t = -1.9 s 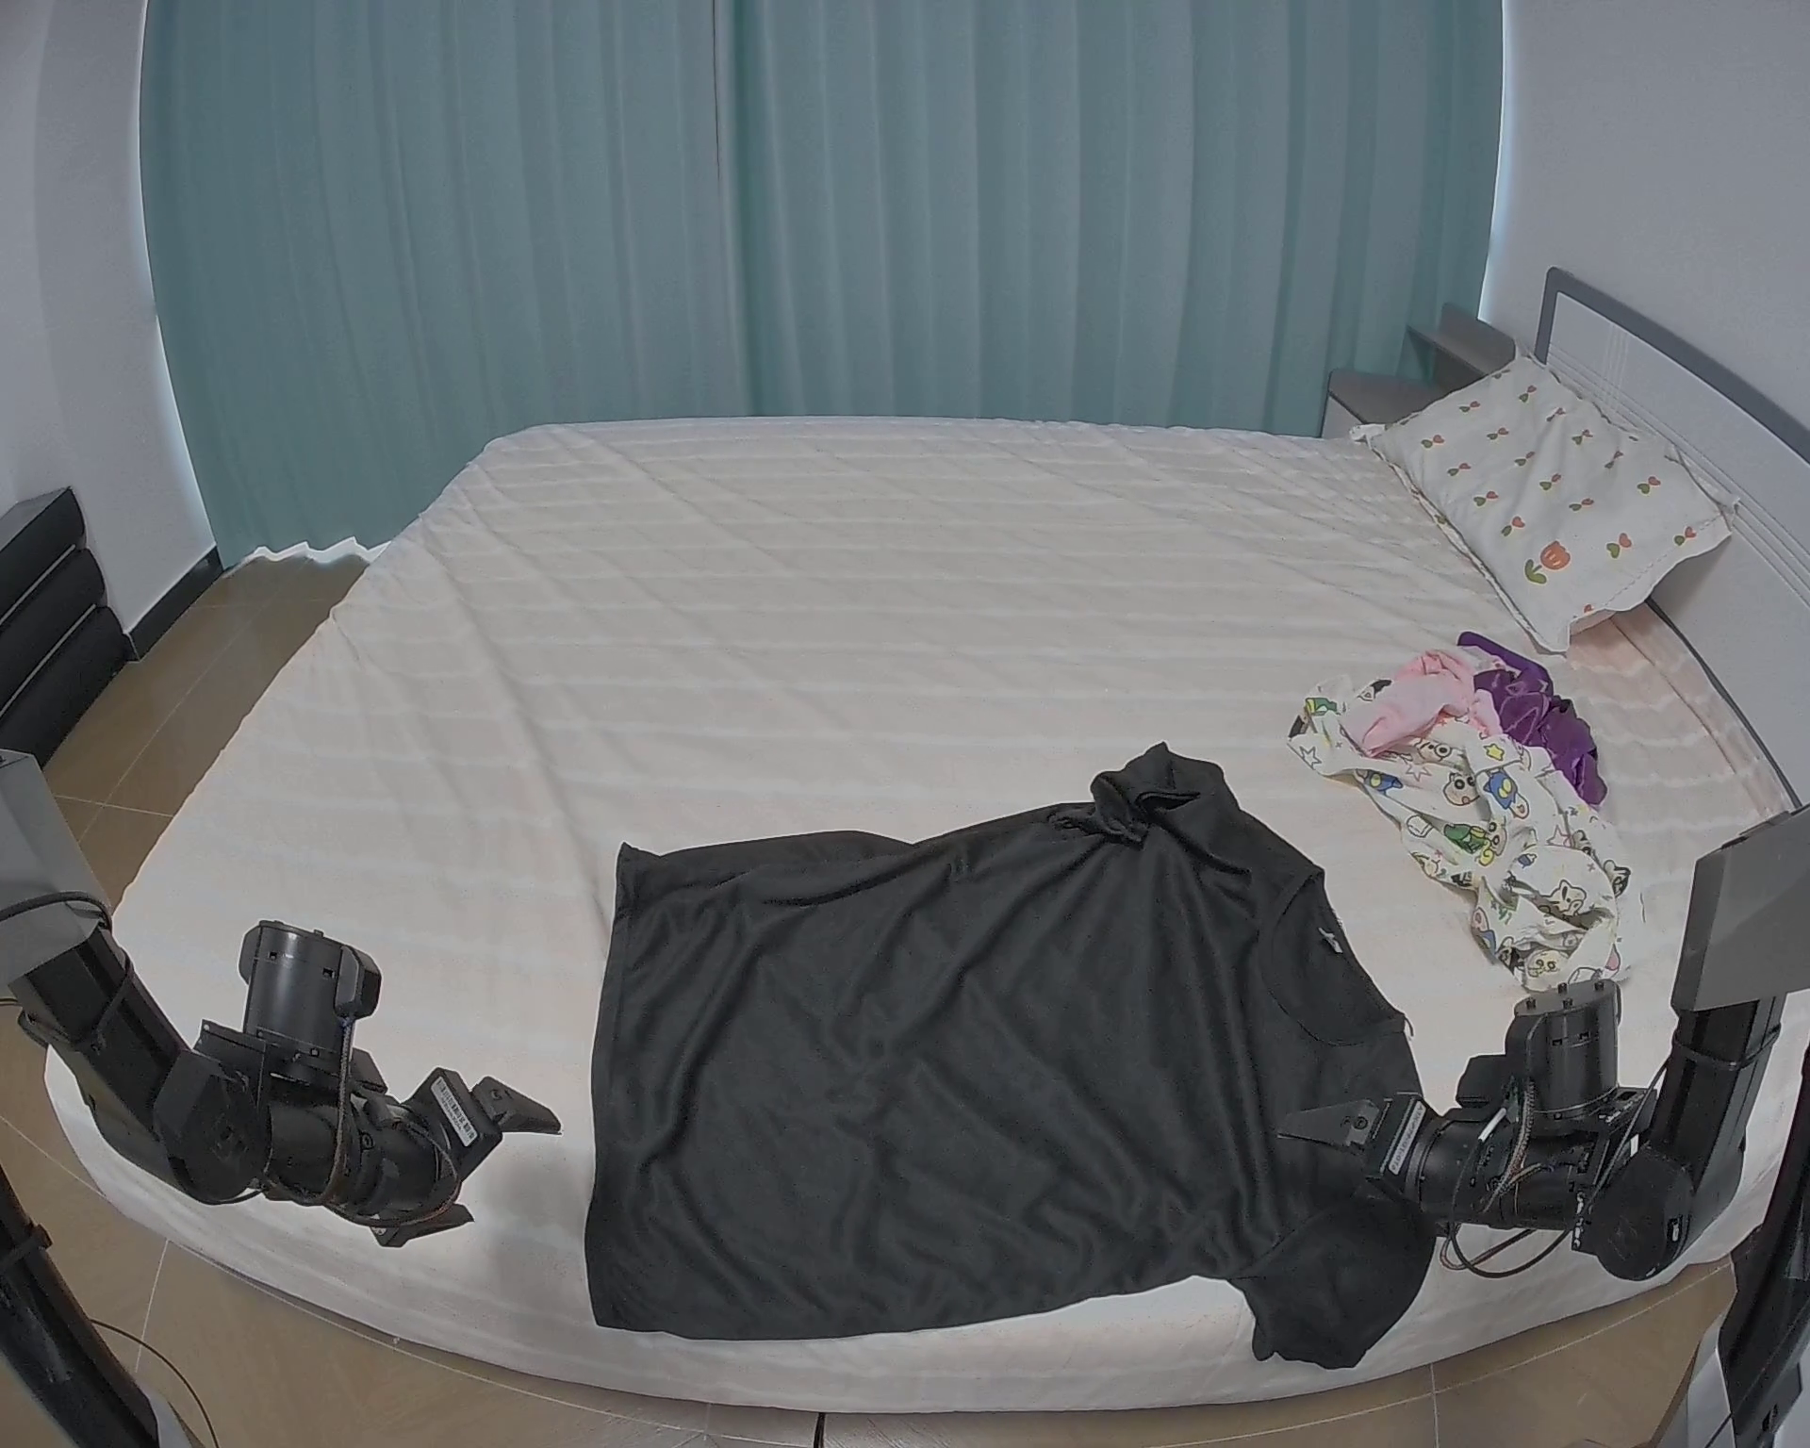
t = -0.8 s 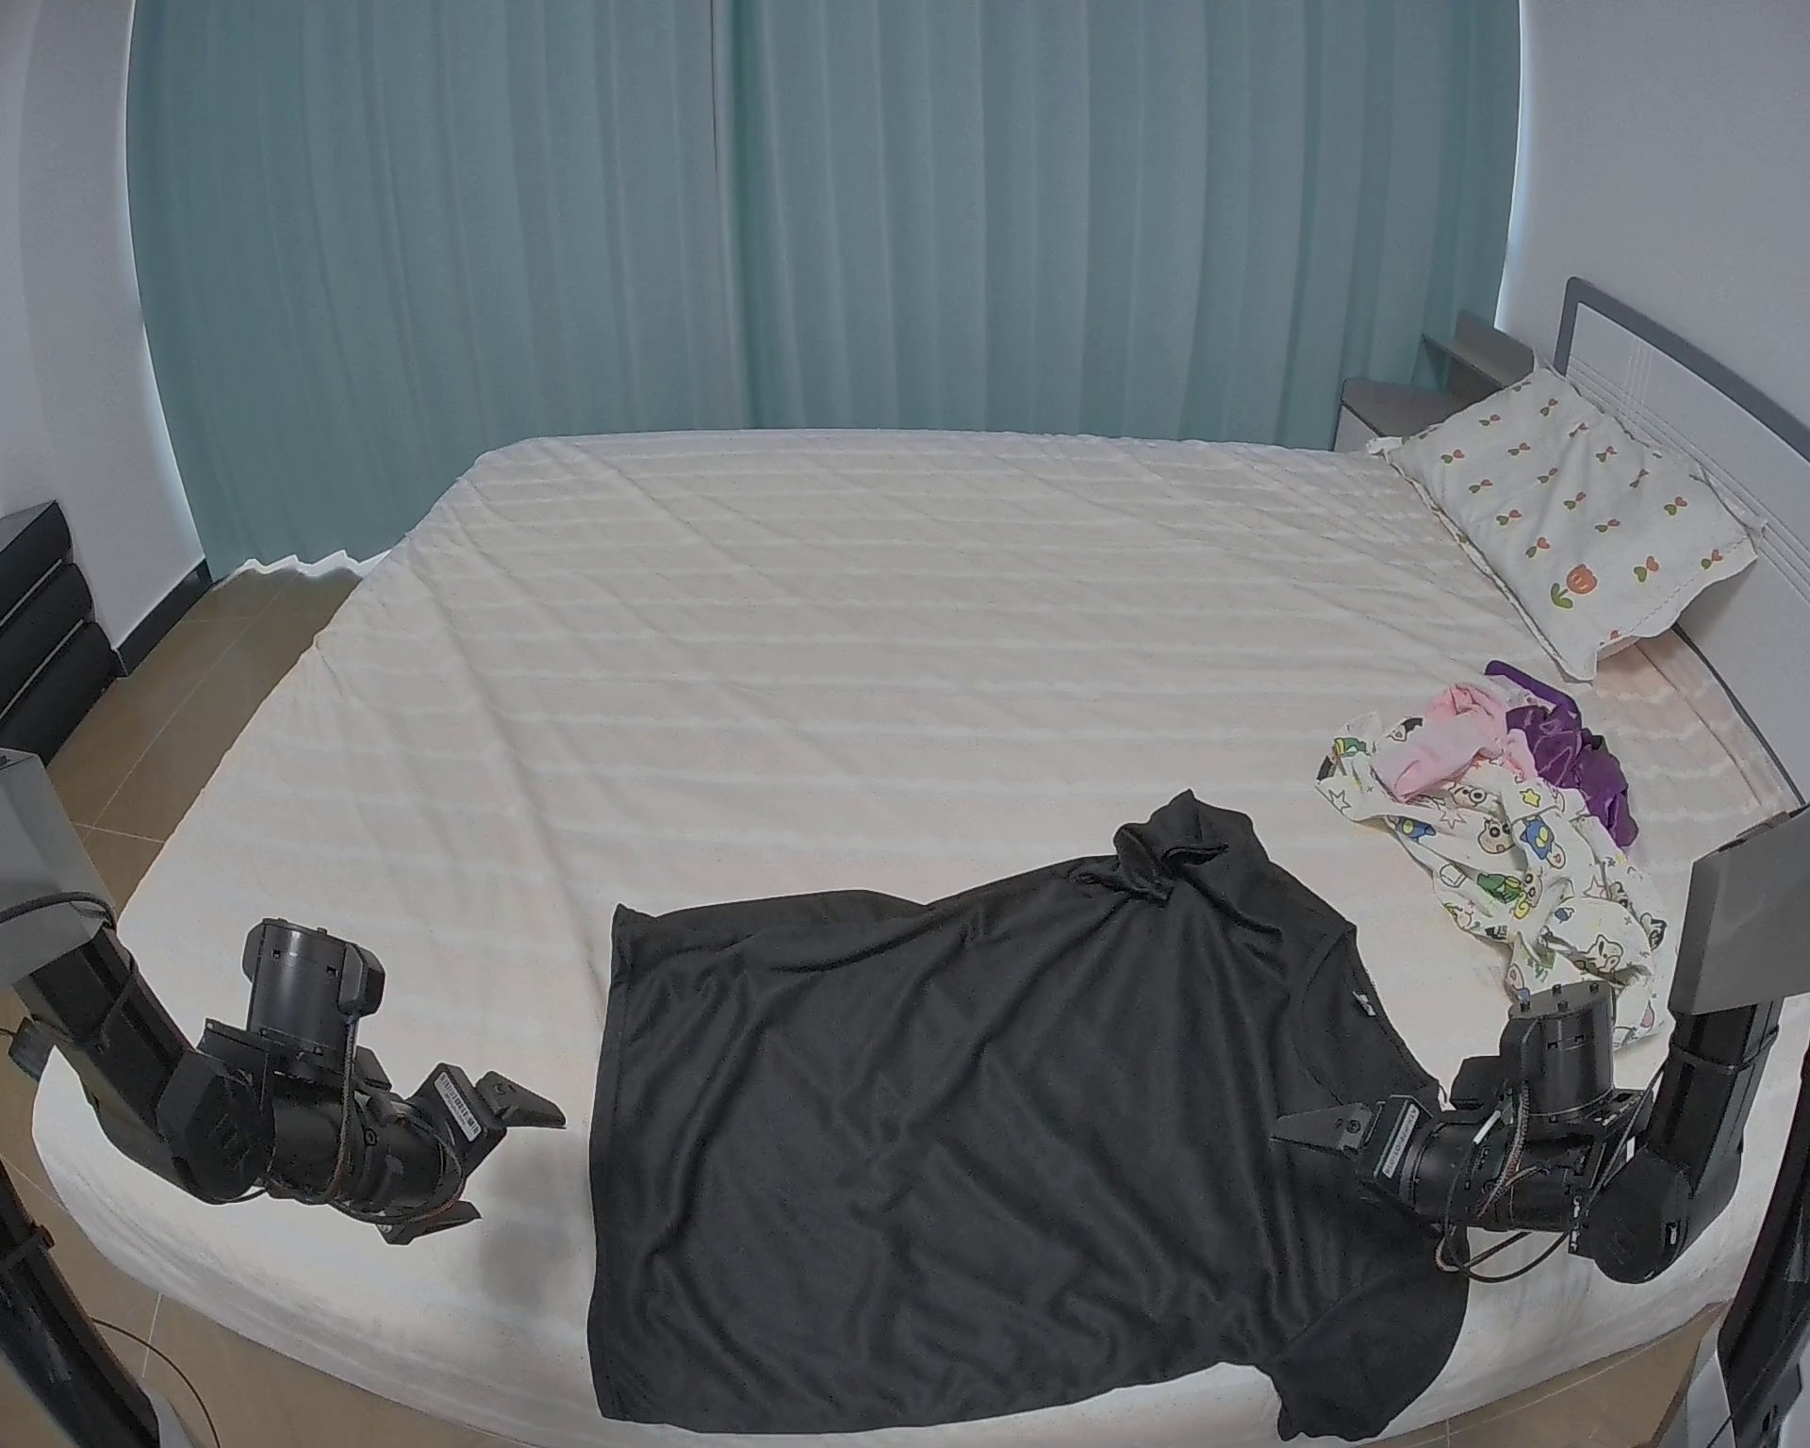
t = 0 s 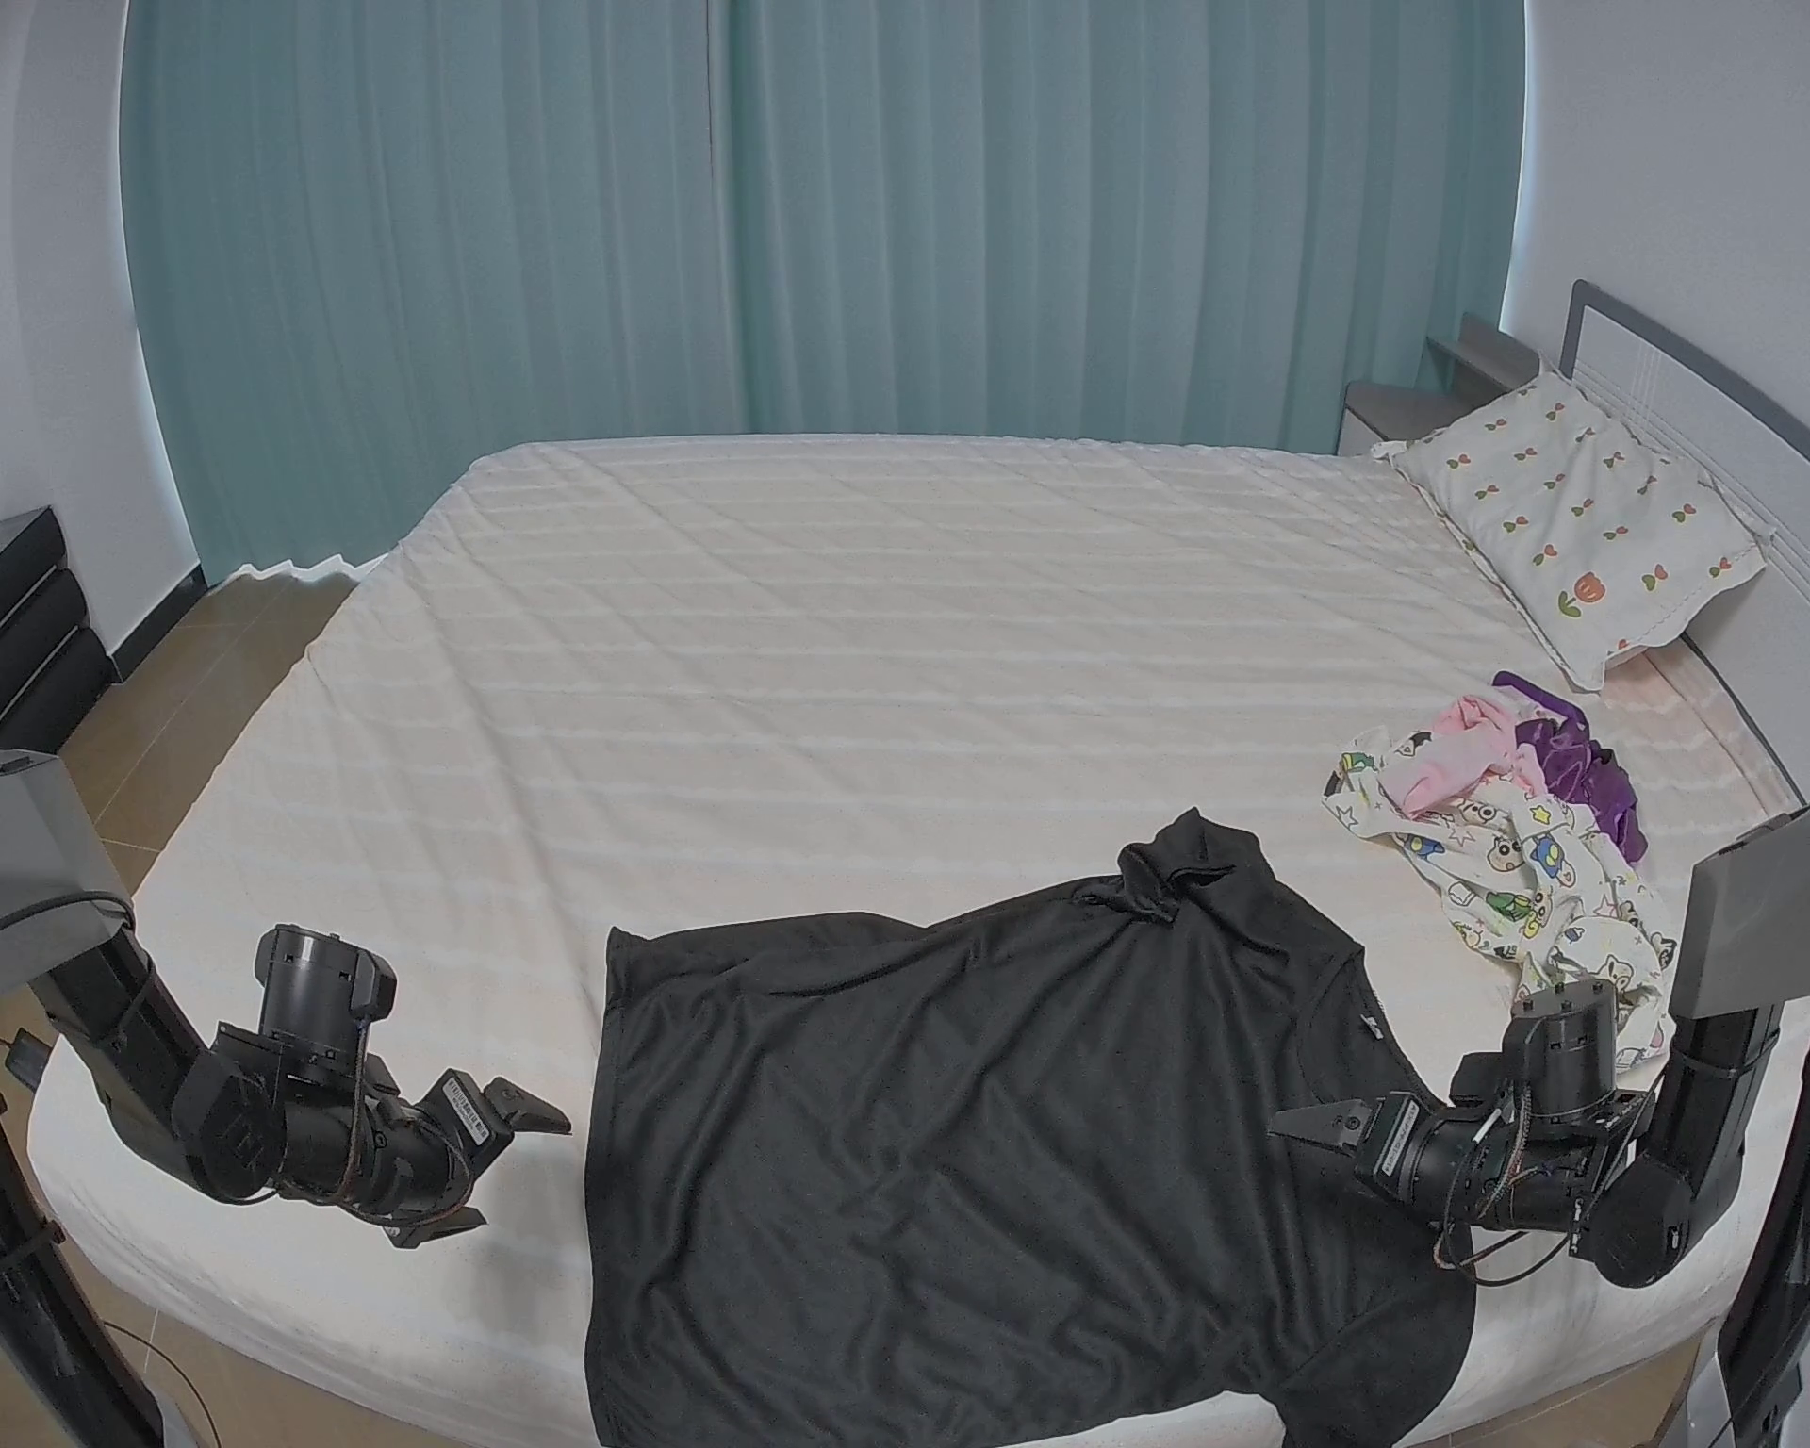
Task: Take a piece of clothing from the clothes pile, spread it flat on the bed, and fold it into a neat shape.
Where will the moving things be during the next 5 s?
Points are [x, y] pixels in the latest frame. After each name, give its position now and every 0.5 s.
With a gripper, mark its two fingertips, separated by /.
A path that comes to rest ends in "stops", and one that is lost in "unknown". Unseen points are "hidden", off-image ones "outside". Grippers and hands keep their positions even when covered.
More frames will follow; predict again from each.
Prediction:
black T-shirt: [1024, 1165] [976, 1168] [961, 1179] [961, 1179] [961, 1179] [956, 1171] [956, 1171] [956, 1171] [958, 1165] stops
robot's left gripper: [481, 1215]/[564, 1125] [490, 1220]/[572, 1128] [492, 1099]/[568, 1000] [519, 985]/[593, 899] [555, 968]/[580, 941] [530, 922]/[534, 917] stops
robot's right gripper: [1277, 1122]/[1350, 1180] [1278, 1122]/[1350, 1182] [1280, 1110]/[1350, 1170] [1280, 1115]/[1351, 1174] [1268, 1118]/[1341, 1175] [1220, 1000]/[1297, 1063] [1143, 857]/[1225, 926] [1063, 843]/[1146, 906] [1094, 843]/[1111, 857] [1126, 726]/[1131, 729] [1092, 722]/[1162, 759]

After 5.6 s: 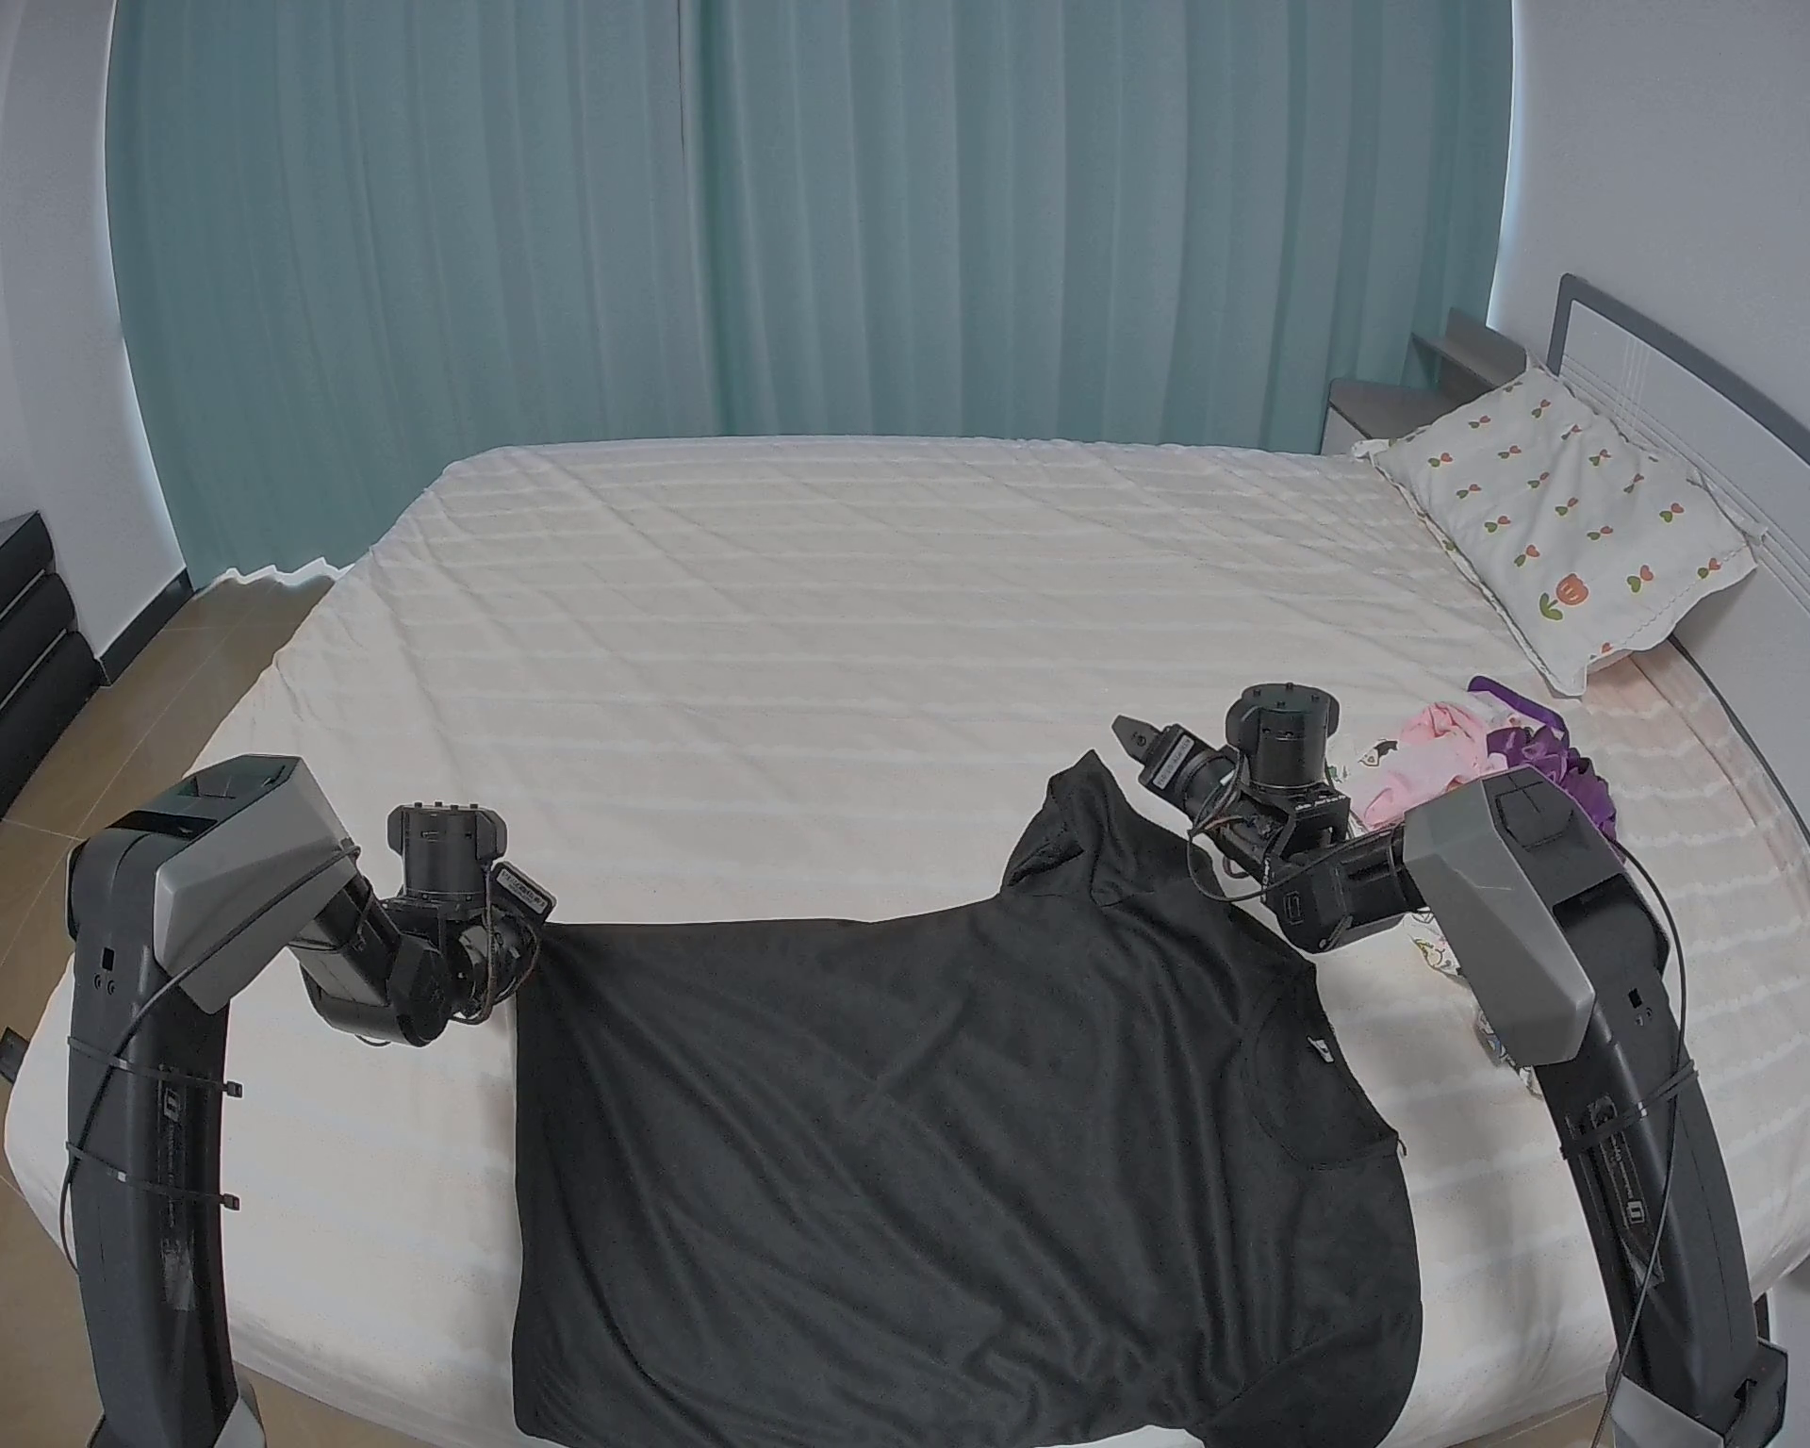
black T-shirt: [961, 1157] [961, 1157] [961, 1157] [961, 1157] [961, 1157] [961, 1158] [961, 1160] [961, 1160] [966, 1119] [973, 1052] [978, 997]
robot's left gripper: [517, 925]/[521, 919] [517, 925]/[520, 919] [514, 924]/[518, 918] [514, 923]/[518, 918] [514, 923]/[518, 917] [514, 916]/[517, 911] [510, 922]/[523, 901] [477, 938]/[527, 843] [470, 997]/[527, 890] [518, 1188]/[594, 1087] [521, 1212]/[614, 1135]
robot's right gripper: [1130, 721]/[1210, 774] [1166, 789]/[1243, 841] [1238, 820]/[1241, 823] [1217, 790]/[1273, 834] [1185, 836]/[1205, 850] [1268, 814]/[1272, 818] [1234, 786]/[1302, 848] [1263, 852]/[1333, 915] [1322, 941]/[1395, 1006] [1364, 1004]/[1427, 1080] [1352, 1021]/[1415, 1096]

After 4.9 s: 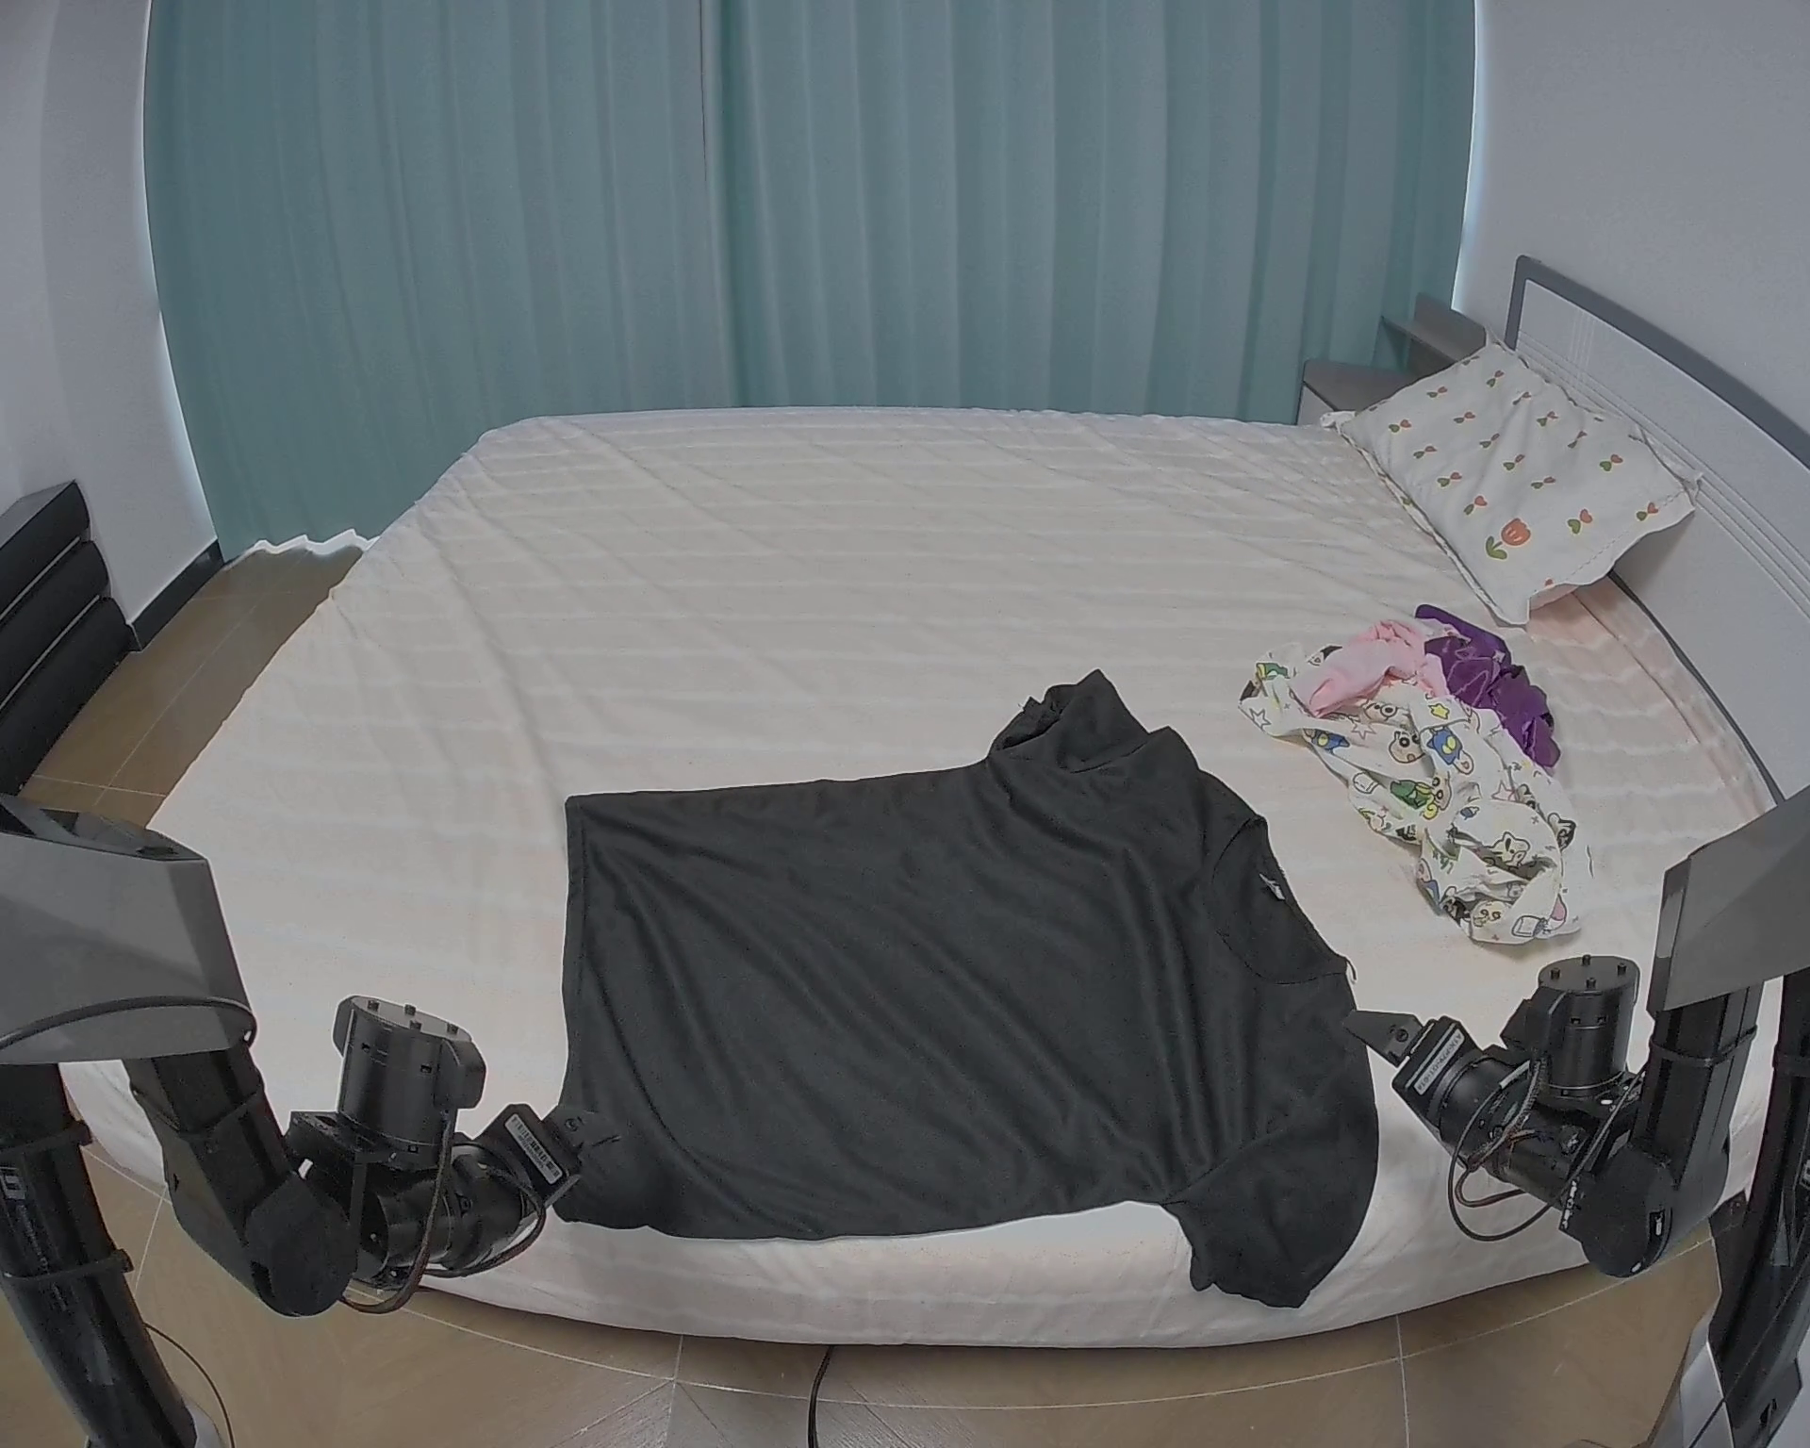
robot's left gripper: [522, 1216]/[610, 1131] [522, 1213]/[632, 1172] [546, 1203]/[661, 1180] [548, 1205]/[660, 1185] [596, 1200]/[602, 1199] [591, 1167]/[597, 1164] [583, 1128]/[588, 1124] [564, 1088]/[569, 1084] stops
robot's right gripper: [1354, 1018]/[1417, 1093] [1348, 1033]/[1413, 1107] [1347, 1035]/[1411, 1108] [1344, 1035]/[1409, 1108] [1331, 1050]/[1399, 1118] [1312, 1073]/[1389, 1120] [1320, 1083]/[1344, 1097] [1313, 994]/[1317, 996] [1313, 974]/[1386, 1014] [1336, 1092]/[1407, 1120] [1303, 1149]/[1379, 1166]

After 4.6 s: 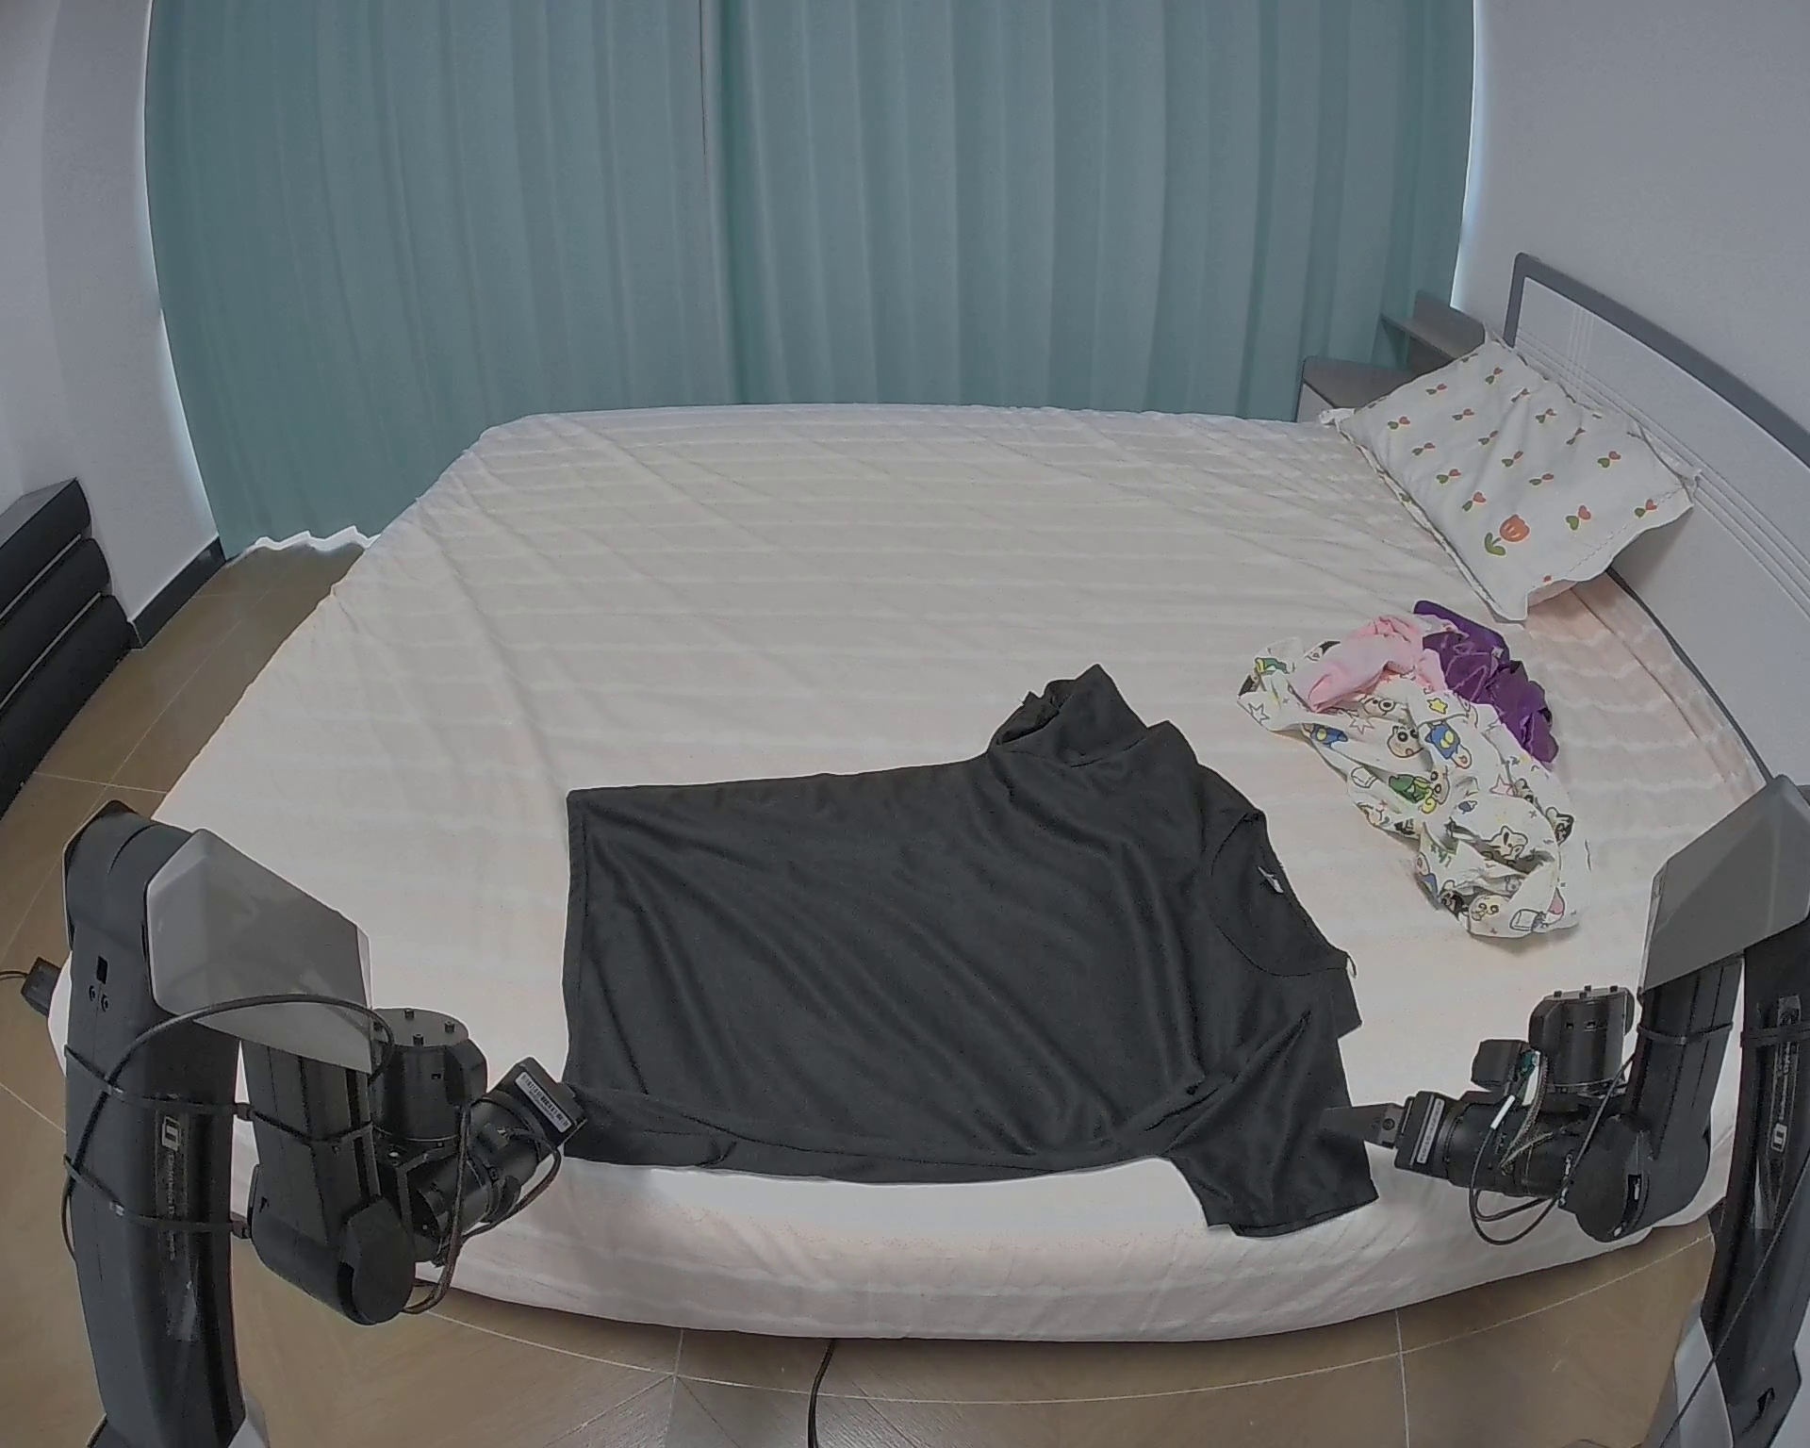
black T-shirt: [976, 964] [976, 964] [978, 964] [981, 964] [978, 973] [976, 990] [973, 1012] [973, 1025] [973, 1038] [979, 1011] [986, 984]
robot's left gripper: [561, 1095]/[566, 1091] [560, 1095]/[565, 1091] [557, 1094]/[561, 1089] [537, 1067]/[542, 1062] [531, 1154]/[537, 1150] [530, 1243]/[536, 1240] [532, 1301]/[539, 1300] [527, 1356]/[533, 1355] [533, 1309]/[540, 1306] [520, 1189]/[525, 1185] [511, 1119]/[515, 1114]
robot's right gripper: [1329, 1112]/[1401, 1136] [1297, 1152]/[1374, 1167] [1344, 1184]/[1348, 1184] [1389, 1171]/[1392, 1172] [1419, 1143]/[1421, 1144] [1431, 1172]/[1434, 1173] [1444, 1206]/[1448, 1206] [1461, 1232]/[1465, 1231] [1471, 1184]/[1476, 1183] [1444, 1040]/[1448, 1041] [1416, 950]/[1420, 951]

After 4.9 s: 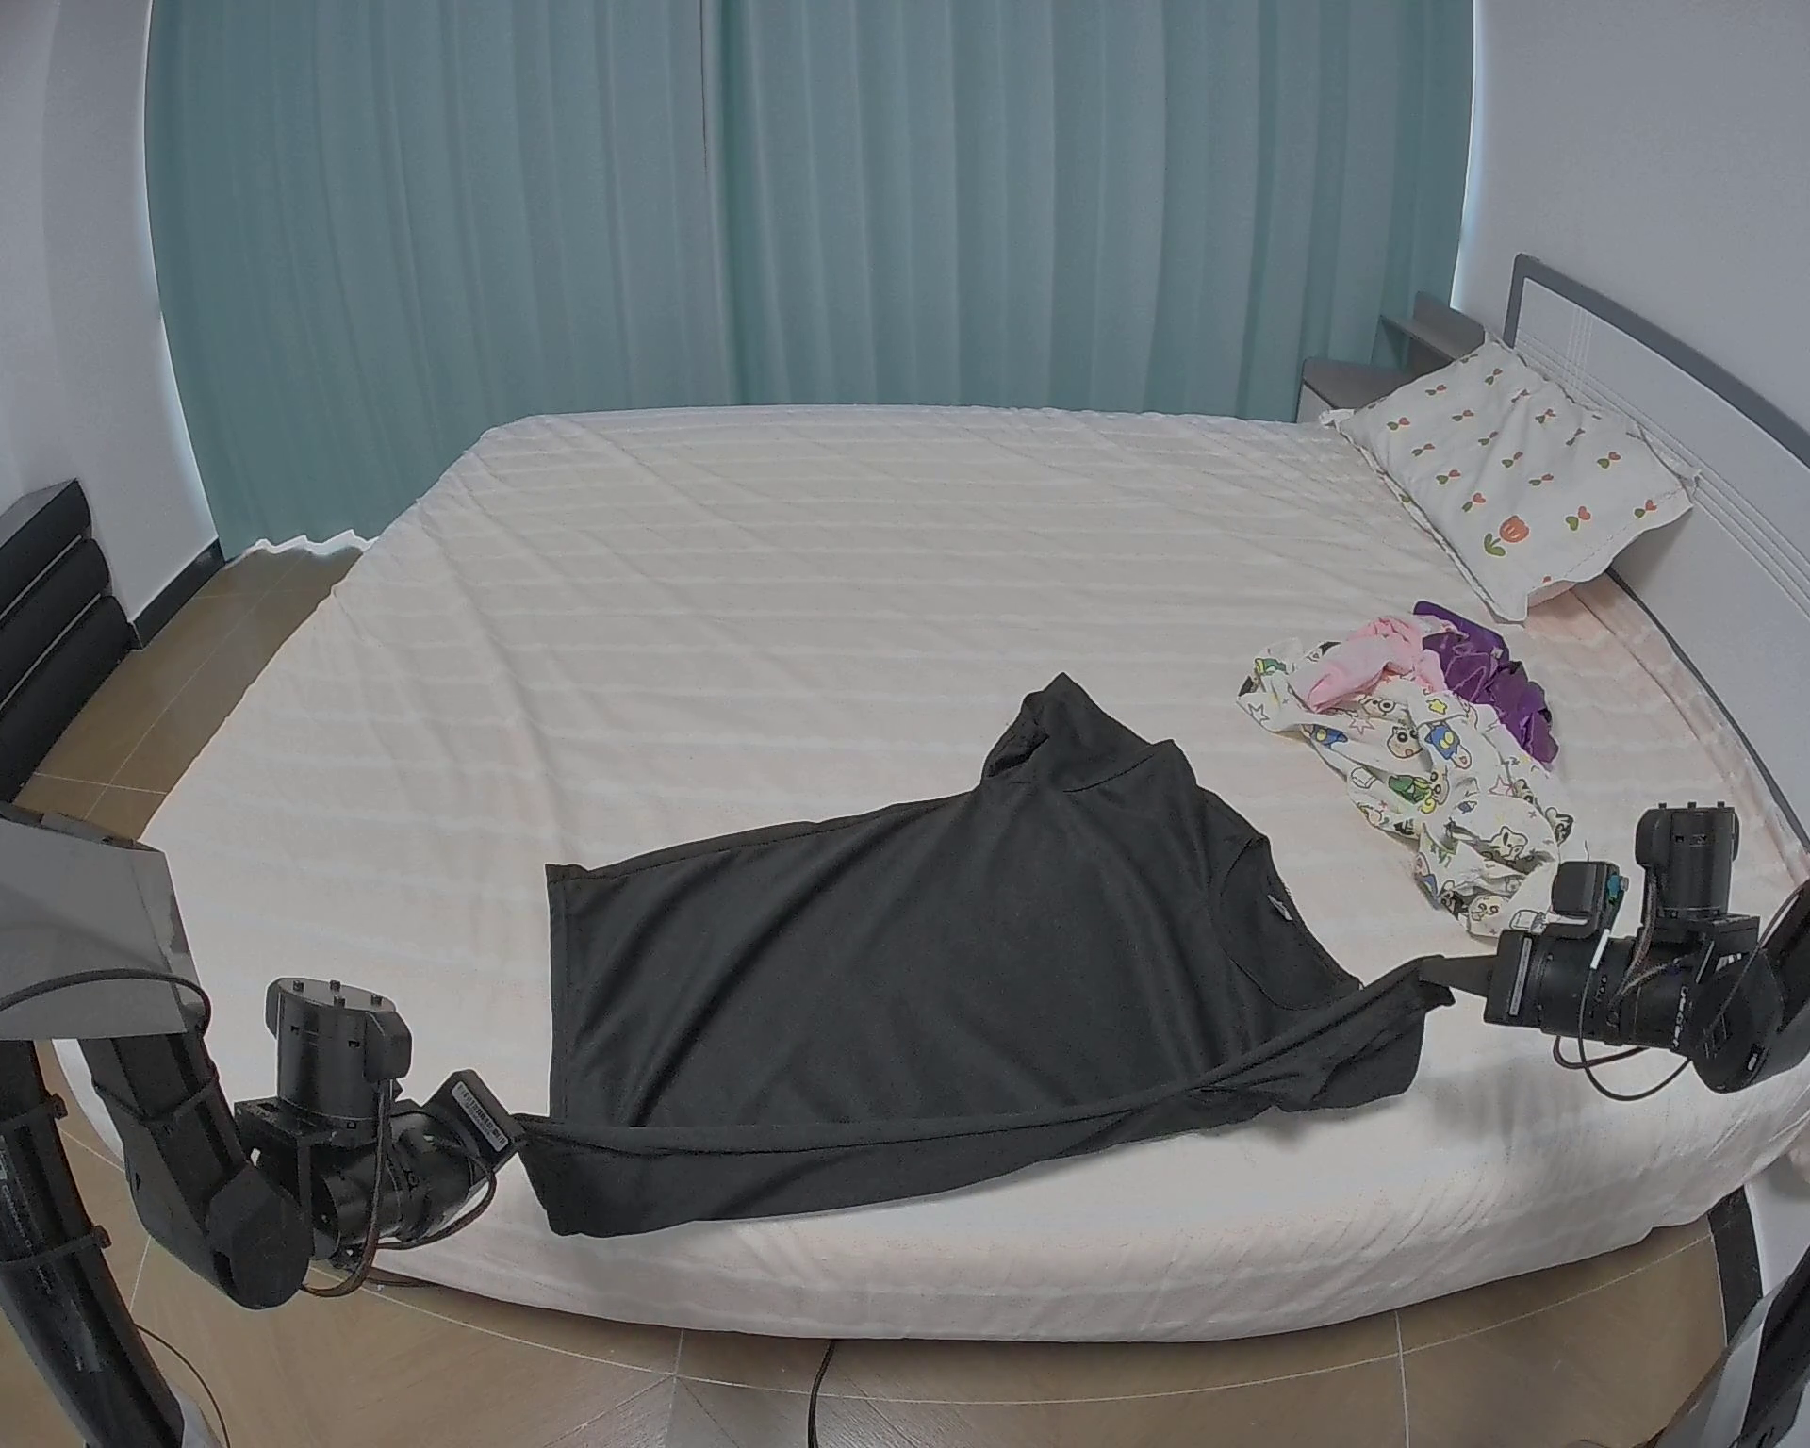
robot's left gripper: [510, 1135]/[514, 1131] [509, 1074]/[513, 1069] [523, 1067]/[527, 1062] [528, 1072]/[532, 1068] [525, 1058]/[529, 1053] [494, 1100]/[568, 1028] [480, 1083]/[542, 986] [509, 1115]/[551, 1001] stops
robot's right gripper: [1426, 968]/[1430, 969] [1381, 913]/[1385, 914] [1335, 888]/[1340, 889] [1310, 883]/[1314, 884] [1303, 873]/[1306, 875] [1262, 868]/[1321, 910] [1234, 866]/[1300, 941] [1200, 885]/[1268, 958] [1226, 916]/[1241, 931] [1247, 919]/[1251, 923] [1273, 918]/[1277, 922]

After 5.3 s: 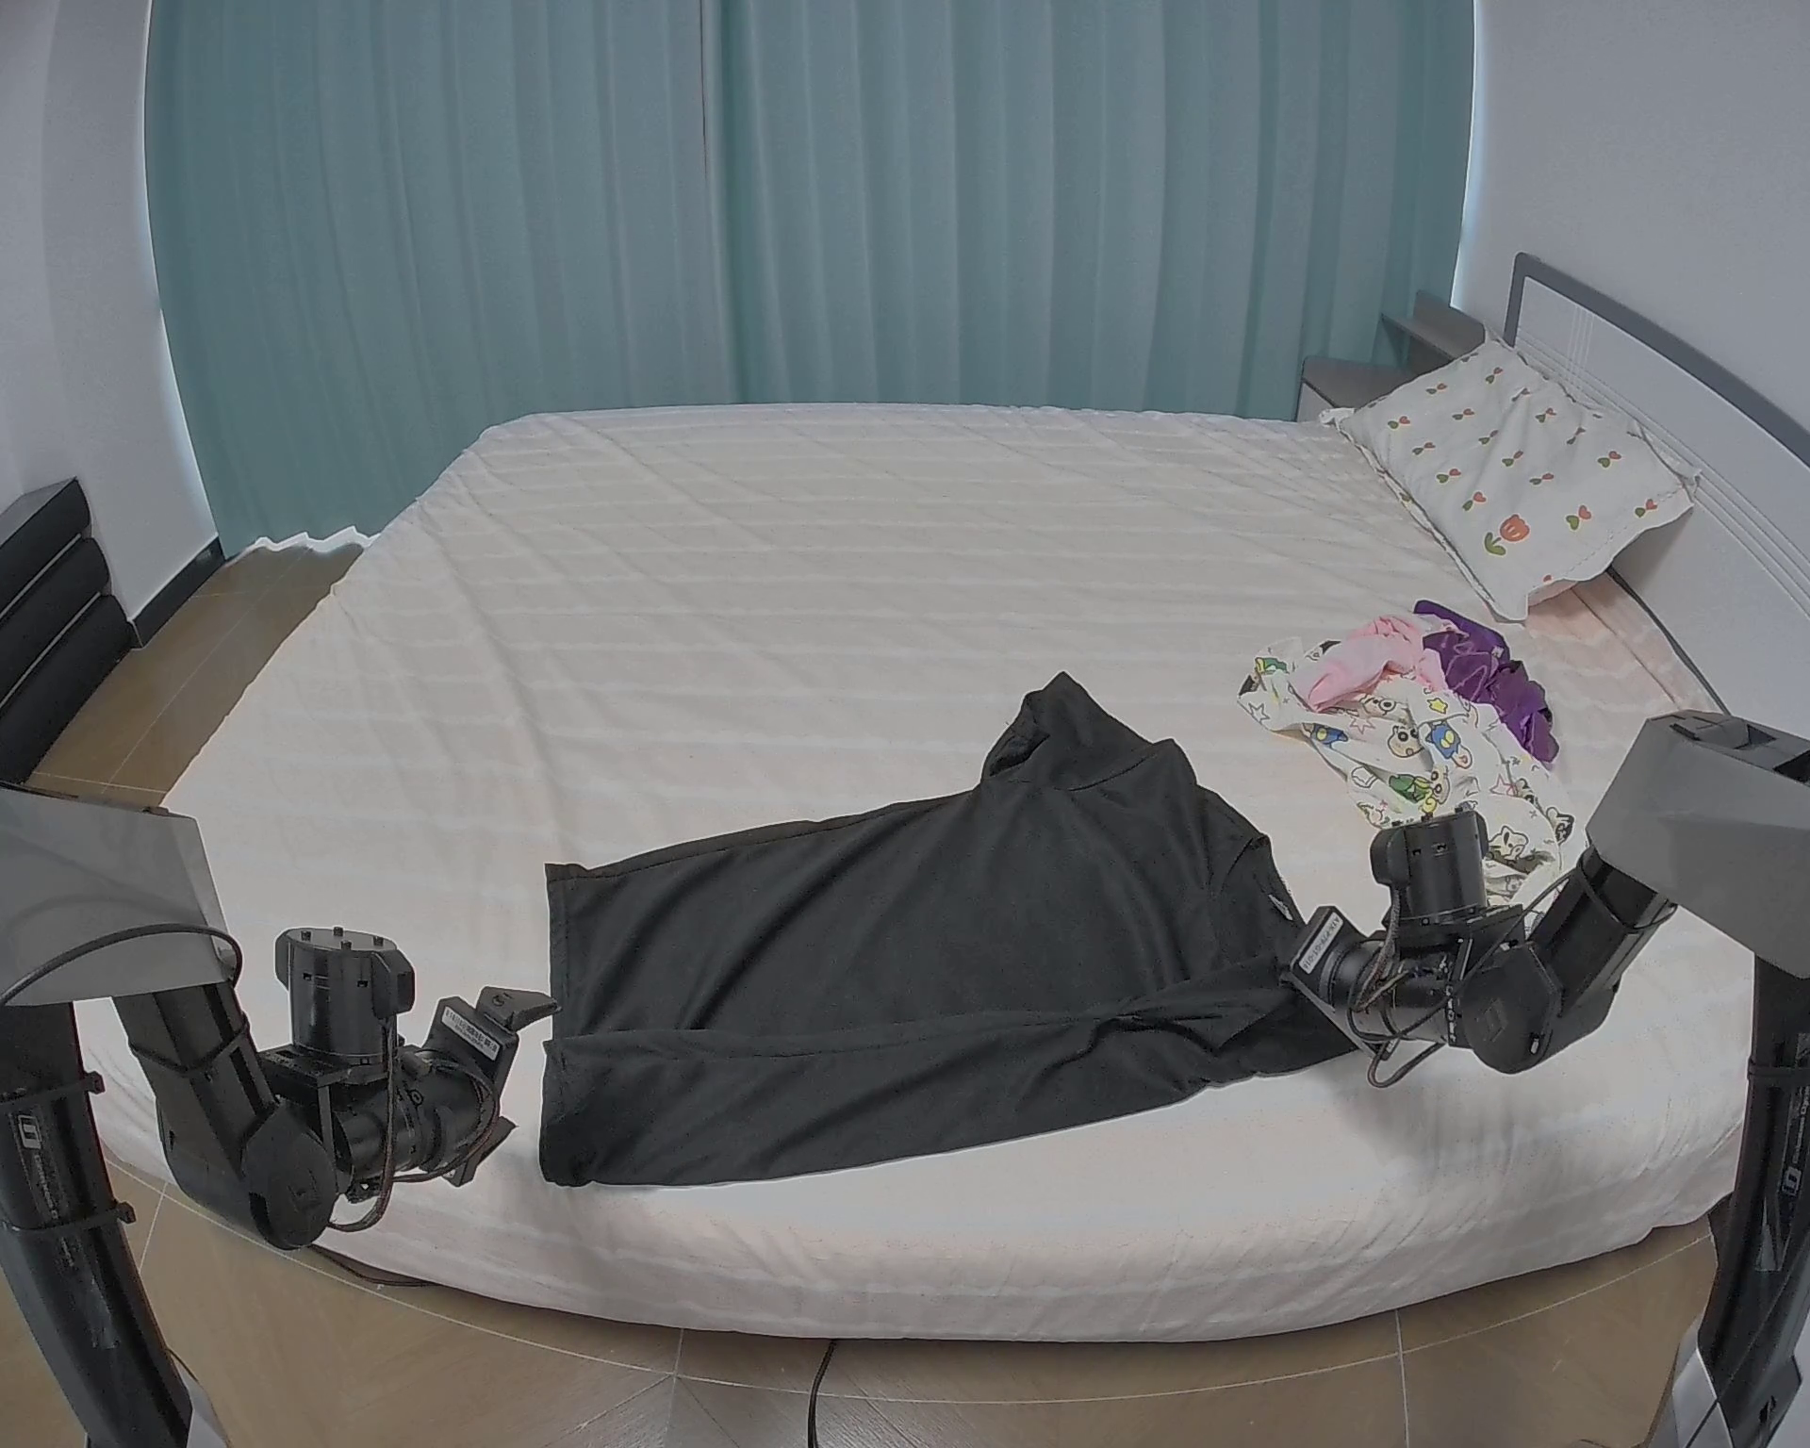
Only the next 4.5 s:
black T-shirt: [970, 962] [967, 964] [967, 964] [968, 963] [970, 962] [970, 981] [968, 1029] [967, 1077] stops
robot's left gripper: [508, 1120]/[550, 1007] [509, 1120]/[551, 1006] [508, 1120]/[550, 1006] [509, 1119]/[551, 1005] [509, 1120]/[551, 1006] [509, 1119]/[551, 1005] [509, 1119]/[552, 1006] [503, 1112]/[550, 1001] [478, 1059]/[542, 964] [491, 1014]/[563, 937]
robot's right gripper: [1288, 974]/[1293, 978] [1275, 983]/[1361, 1051] [1259, 920]/[1336, 988] [1284, 957]/[1288, 960] [1285, 922]/[1313, 948] [1297, 882]/[1352, 965] [1306, 874]/[1355, 963] [1302, 887]/[1352, 975] stops

